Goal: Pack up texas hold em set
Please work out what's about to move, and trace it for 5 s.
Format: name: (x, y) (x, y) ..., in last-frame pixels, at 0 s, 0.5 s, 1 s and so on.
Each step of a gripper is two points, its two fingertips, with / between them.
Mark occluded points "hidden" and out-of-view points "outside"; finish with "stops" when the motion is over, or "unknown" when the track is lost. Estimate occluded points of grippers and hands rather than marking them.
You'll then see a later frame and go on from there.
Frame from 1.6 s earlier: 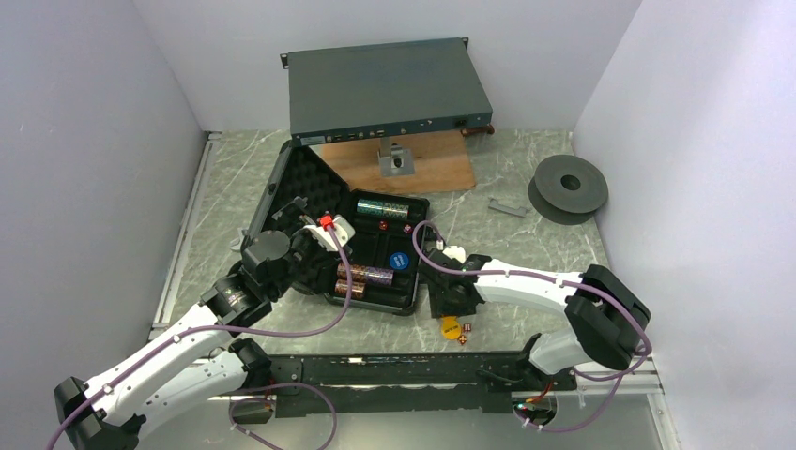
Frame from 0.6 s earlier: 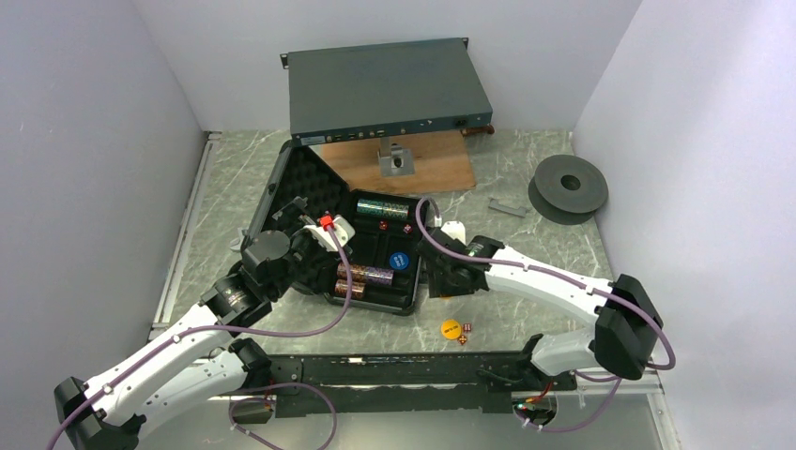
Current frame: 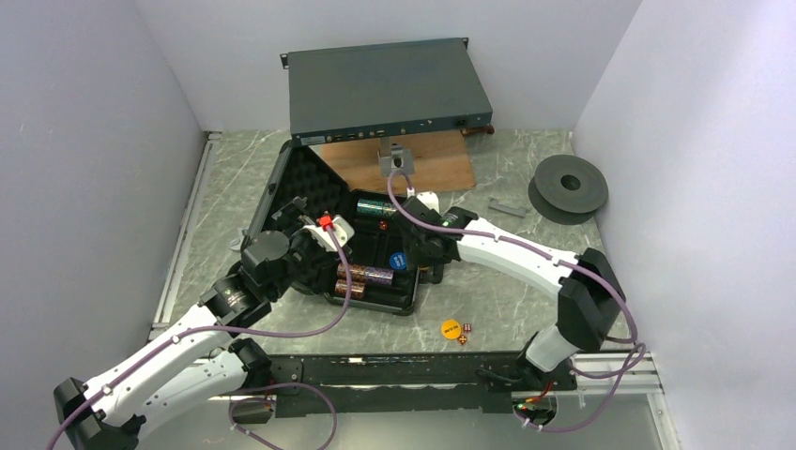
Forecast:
orange big blind button: (424, 264) (413, 257) (404, 253) stops
robot's right gripper: (415, 263)/(433, 260) (401, 258)/(418, 254) (392, 252)/(416, 248) (392, 247)/(420, 242) (429, 263)/(460, 262) (459, 300)/(486, 305) (461, 315)/(483, 319) (462, 320)/(479, 323) (464, 322)/(477, 324) stops

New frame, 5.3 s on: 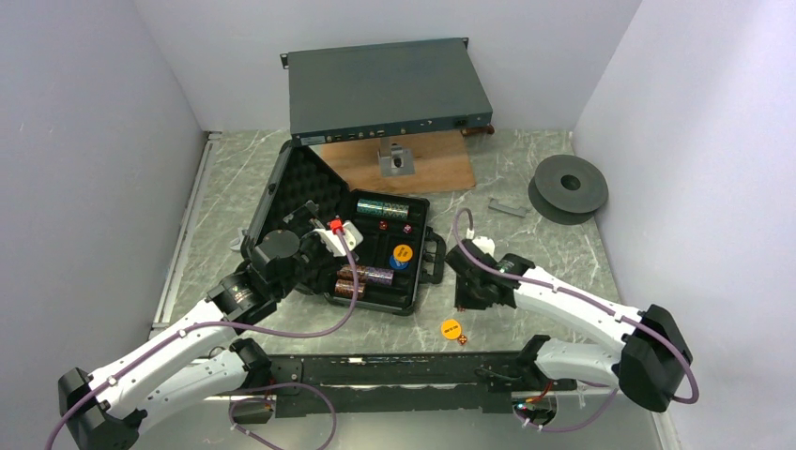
red die: (461, 308) (436, 281) hidden hidden hidden (392, 227) stops
robot's left gripper: (318, 206)/(345, 238) (319, 207)/(346, 239) (319, 207)/(346, 239) (319, 206)/(346, 238) (321, 207)/(347, 239) (321, 207)/(347, 240) (321, 207)/(347, 240) (321, 207)/(347, 240) (321, 207)/(347, 240) (321, 207)/(346, 240) (300, 197)/(332, 224)
robot's right gripper: (458, 303)/(465, 304) (431, 272)/(437, 272) (392, 240)/(399, 241) (392, 225)/(398, 225) (394, 225)/(400, 225) (393, 223)/(399, 222) (387, 223)/(408, 221) (384, 208)/(415, 207) (412, 230)/(448, 229) (438, 268)/(474, 269) (446, 292)/(483, 296)

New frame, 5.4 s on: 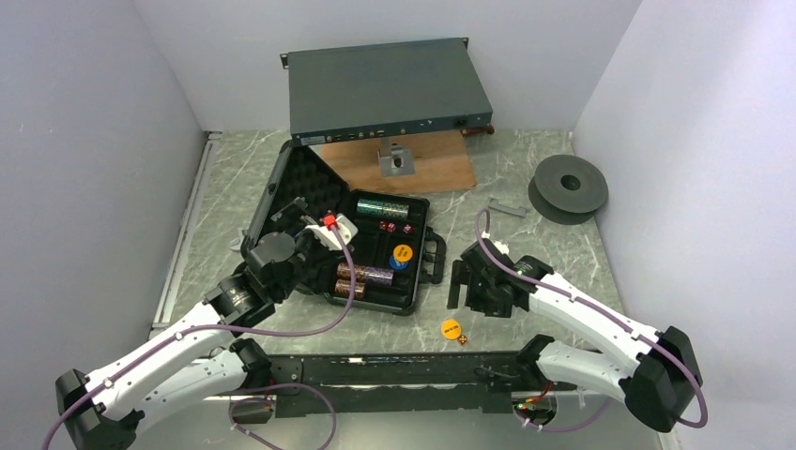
robot's right gripper: (450, 305)/(486, 312) (455, 325)/(483, 331) (455, 337)/(472, 339) (459, 338)/(470, 339) (460, 338)/(469, 339) (457, 325)/(465, 325) (442, 304)/(451, 304) (419, 278)/(427, 277) (400, 235)/(409, 234) (397, 215)/(405, 215) (397, 217)/(405, 217)

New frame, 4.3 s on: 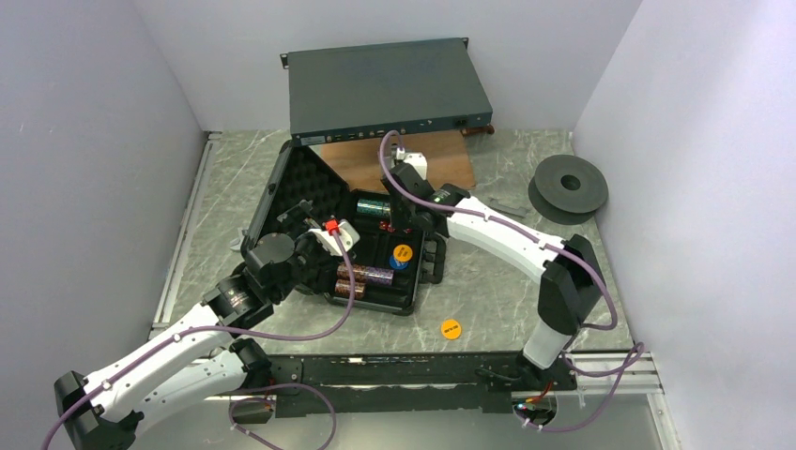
robot's left gripper: (312, 202)/(341, 233) (312, 202)/(340, 233) (311, 201)/(340, 232) (311, 201)/(339, 232) (311, 201)/(339, 232) (311, 201)/(339, 232) (320, 207)/(346, 239) (366, 221)/(377, 262) (418, 229)/(416, 266) (413, 211)/(414, 249) (376, 180)/(392, 217)
robot's right gripper: (396, 220)/(404, 219) (400, 215)/(408, 215) (394, 223)/(402, 222) (396, 225)/(403, 224) (393, 224)/(408, 223) (391, 223)/(412, 221) (414, 223)/(441, 223) (442, 231)/(472, 232) (464, 230)/(502, 234) (461, 283)/(499, 287) (449, 322)/(484, 323)

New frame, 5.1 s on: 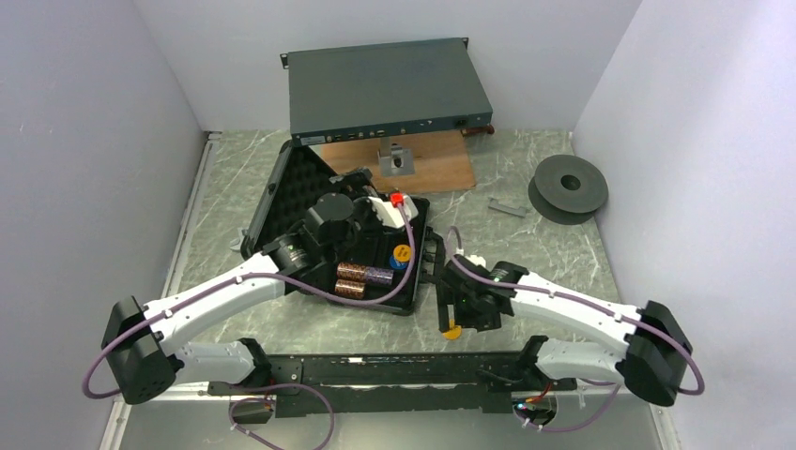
yellow dealer button: (450, 329) (450, 329) (454, 329) (455, 329) (455, 329) (455, 329) (455, 328) (450, 318) (445, 301) (443, 278) (410, 252)
robot's left gripper: (361, 168)/(383, 202) (306, 143)/(344, 166) (299, 141)/(339, 162) stops
robot's right gripper: (443, 328)/(478, 327) (442, 328)/(471, 327) (443, 327)/(467, 326) (441, 328)/(467, 327) (445, 329)/(466, 327) (446, 330)/(464, 328) (446, 331)/(464, 329) (440, 316)/(458, 313) (438, 299)/(456, 296) (437, 275)/(455, 273) (404, 249)/(422, 247)

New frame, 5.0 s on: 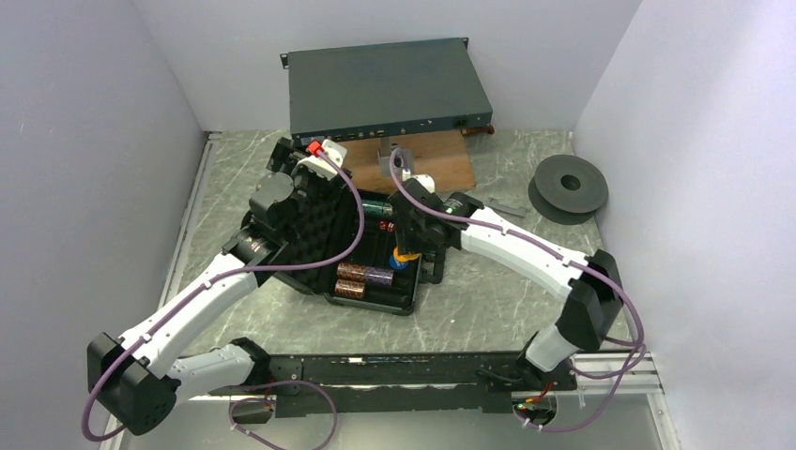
yellow dealer button: (409, 251) (379, 241) (369, 239) (363, 238) stops
robot's left gripper: (294, 141)/(334, 162) (289, 140)/(330, 160) (285, 139)/(326, 158) (281, 138)/(323, 156) (281, 138)/(323, 156) (280, 137)/(323, 155) (281, 141)/(324, 159) (288, 142)/(330, 162) (294, 155)/(334, 175) (216, 179)/(262, 181) (236, 204)/(270, 199)
robot's right gripper: (403, 249)/(421, 247) (369, 240)/(386, 236) (361, 240)/(376, 234) (355, 238)/(369, 231) (347, 240)/(370, 229) (350, 241)/(374, 230) (363, 240)/(389, 230) (399, 244)/(426, 238) (418, 244)/(440, 242) (415, 252)/(433, 250) (413, 257)/(428, 255)

